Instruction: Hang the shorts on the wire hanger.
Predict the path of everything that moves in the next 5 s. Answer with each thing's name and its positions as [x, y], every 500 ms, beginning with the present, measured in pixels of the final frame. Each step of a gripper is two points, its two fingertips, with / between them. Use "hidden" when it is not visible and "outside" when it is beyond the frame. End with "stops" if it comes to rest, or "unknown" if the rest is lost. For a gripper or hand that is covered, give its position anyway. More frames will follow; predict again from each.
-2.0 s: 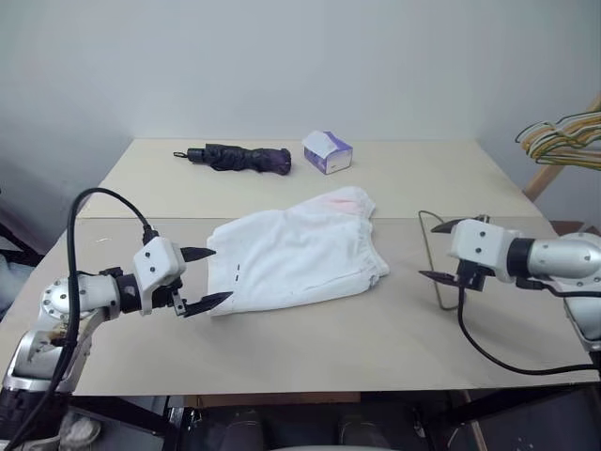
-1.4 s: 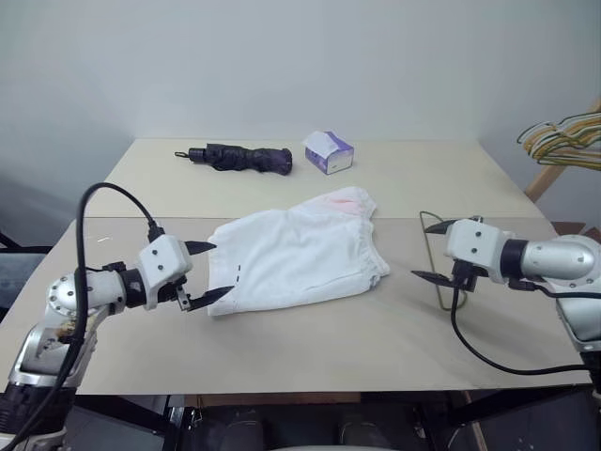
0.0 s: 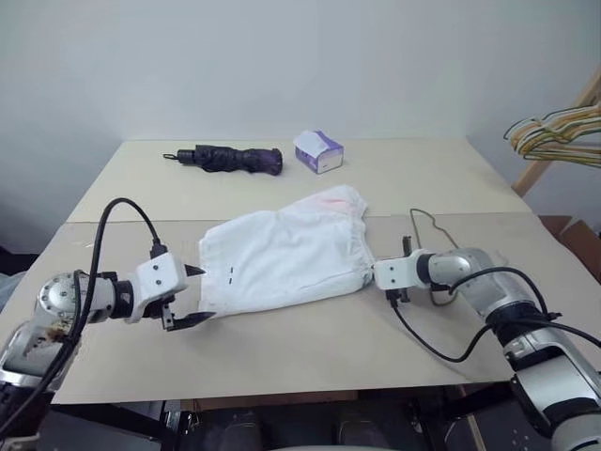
white shorts: [285, 255] [285, 255] [285, 255] [283, 262] [282, 282] [296, 80] [289, 227] [285, 280] [283, 294] [284, 296] [278, 299]
green wire hanger: [440, 256] [440, 256] [440, 256] [436, 254] [437, 256] [439, 255] [419, 249] [428, 254] [432, 256] [435, 257] [427, 253]
left gripper: [207, 272]/[216, 313] [207, 284]/[209, 323] [225, 300]/[225, 320] [205, 308]/[206, 317] [193, 319]/[193, 322] outside [212, 270]/[212, 273] [203, 367]/[203, 373] [209, 360]/[206, 384] [240, 269]/[243, 319] [279, 242]/[288, 292]
right gripper: [364, 272]/[364, 277] [362, 273]/[362, 277] [361, 275]/[361, 279] [367, 288]/[367, 292] [366, 289]/[366, 293] outside [368, 240]/[368, 244] [377, 315]/[377, 319] [393, 306]/[391, 322] [415, 252]/[402, 286] [413, 242]/[404, 266]

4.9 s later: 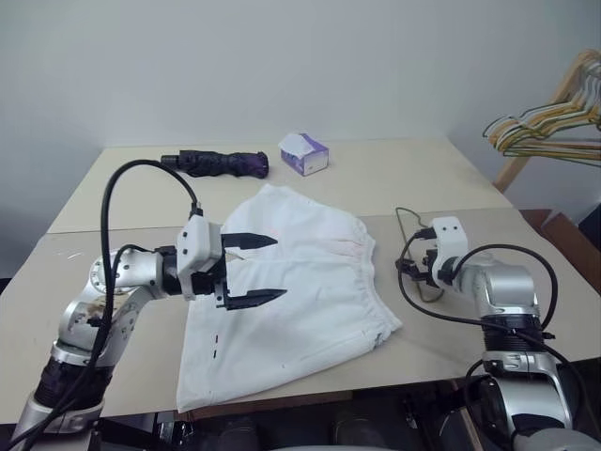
green wire hanger: [428, 254] [422, 253] [416, 252] [412, 217] [350, 162] [328, 153] [319, 155] [296, 150] [291, 137] [293, 132] [298, 131]
left gripper: [278, 241]/[287, 291] [281, 245]/[289, 295] [284, 249]/[291, 300] [290, 201]/[314, 222] [309, 151]/[317, 155] [308, 142]/[311, 144] [302, 144]/[305, 146] [278, 145]/[281, 148] [264, 137]/[267, 141] [265, 133]/[268, 138] [269, 133]/[272, 137]
right gripper: [413, 240]/[404, 266] [412, 252]/[406, 267] [411, 265]/[408, 269] [411, 250]/[408, 254] [365, 219]/[363, 222] [351, 211]/[344, 219] [349, 210]/[334, 224] [378, 216]/[363, 237] [362, 231]/[360, 246] [340, 242]/[340, 257] [331, 248]/[332, 255]

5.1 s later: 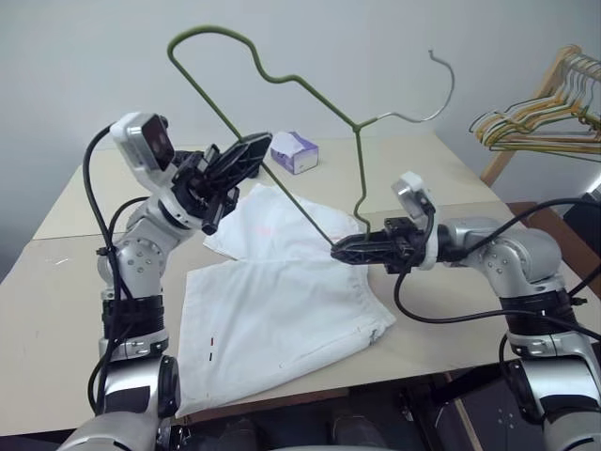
white shorts: [275, 300] [275, 300] [275, 300] [272, 302] [278, 299] [278, 299] [279, 298] [281, 297] [284, 288] [277, 287] [256, 299]
green wire hanger: [299, 131] [341, 130] [387, 173] [446, 279] [436, 283] [426, 280] [408, 267] [387, 258] [372, 228] [344, 223] [305, 244]
left gripper: [269, 133]/[272, 137] [265, 181]/[274, 196] [255, 241]/[272, 266] [265, 268]/[277, 302] [263, 268]/[275, 303] [264, 270]/[276, 304] [269, 271]/[281, 307] [273, 270]/[285, 306] [270, 266]/[282, 302] [260, 248]/[269, 287] [250, 211]/[248, 254]
right gripper: [331, 249]/[331, 254] [352, 237]/[352, 241] [387, 255]/[387, 258] [465, 341]/[465, 345] [451, 337]/[451, 341] [447, 339]/[447, 343] [439, 324]/[440, 328] [427, 308]/[428, 311] [407, 283]/[408, 286] [384, 270]/[384, 273] [357, 267]/[357, 270]

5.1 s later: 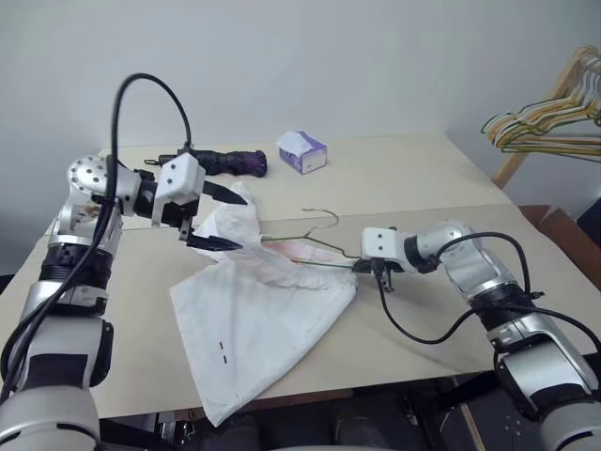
white shorts: [252, 302] [248, 303] [246, 303] [246, 302] [245, 300] [244, 297] [243, 294] [249, 292] [267, 288] [279, 285] [289, 278]
green wire hanger: [298, 248] [290, 245] [287, 243] [288, 225] [288, 210] [291, 191] [292, 177] [289, 185] [284, 204] [282, 215] [283, 213]
left gripper: [248, 204]/[243, 247] [252, 220]/[247, 256] [254, 227]/[254, 253] [253, 222]/[254, 235] [253, 216]/[254, 220] [253, 197]/[254, 200] [253, 184]/[253, 187] [250, 191]/[250, 193] [245, 208]/[245, 211] [242, 216]/[242, 219] [242, 215]/[242, 217]
right gripper: [352, 266]/[352, 270] [347, 266]/[347, 270] [346, 266]/[346, 270] [363, 225]/[354, 238] [400, 185]/[379, 205] [400, 224]/[374, 237] [339, 259]/[330, 265] [332, 252]/[332, 254] [357, 243]/[357, 246] [364, 227]/[364, 230] [349, 216]/[349, 219]

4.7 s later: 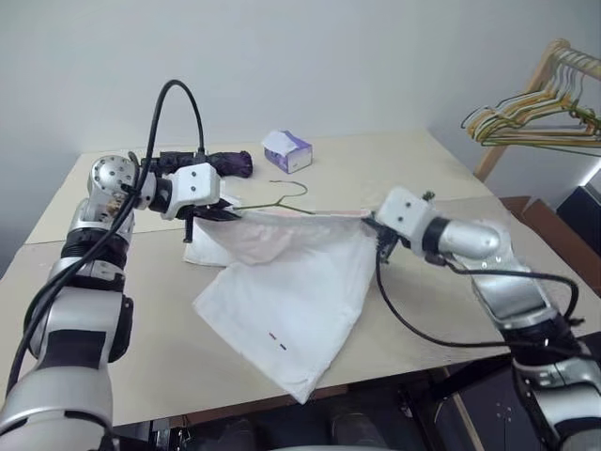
white shorts: [282, 284] [294, 274] [304, 266] [304, 267] [304, 267] [303, 268] [303, 267] [328, 258] [397, 255] [488, 242] [528, 229]
green wire hanger: [282, 216] [284, 210] [285, 209] [287, 216] [288, 218] [289, 222] [291, 220] [364, 199] [416, 196] hidden hidden
left gripper: [240, 216]/[240, 219] [242, 214]/[242, 216] [245, 213]/[245, 216] [249, 217]/[249, 220] [251, 219]/[251, 222] [254, 221]/[254, 224] [255, 195]/[255, 220] [248, 167]/[258, 206] [250, 162]/[271, 208] [267, 162]/[285, 208] [277, 162]/[293, 210]
right gripper: [362, 218]/[362, 221] [341, 215]/[341, 218] [327, 211]/[327, 215] [333, 206]/[332, 222] [335, 208]/[331, 239] [332, 233]/[331, 237] [333, 230]/[332, 234] [392, 227]/[392, 232] [429, 234]/[429, 239] outside outside

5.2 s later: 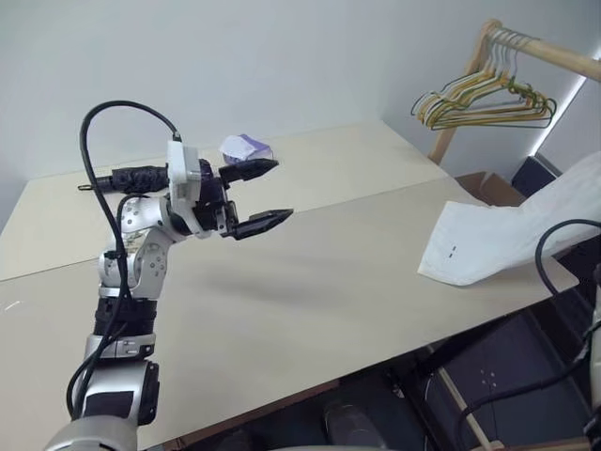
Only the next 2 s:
white shorts: [531, 224] [528, 229] [529, 238] [530, 242] [532, 247]
left gripper: [279, 163]/[294, 210] [273, 141]/[289, 191] [273, 141]/[288, 191] [268, 148]/[284, 196] [262, 157]/[279, 203]

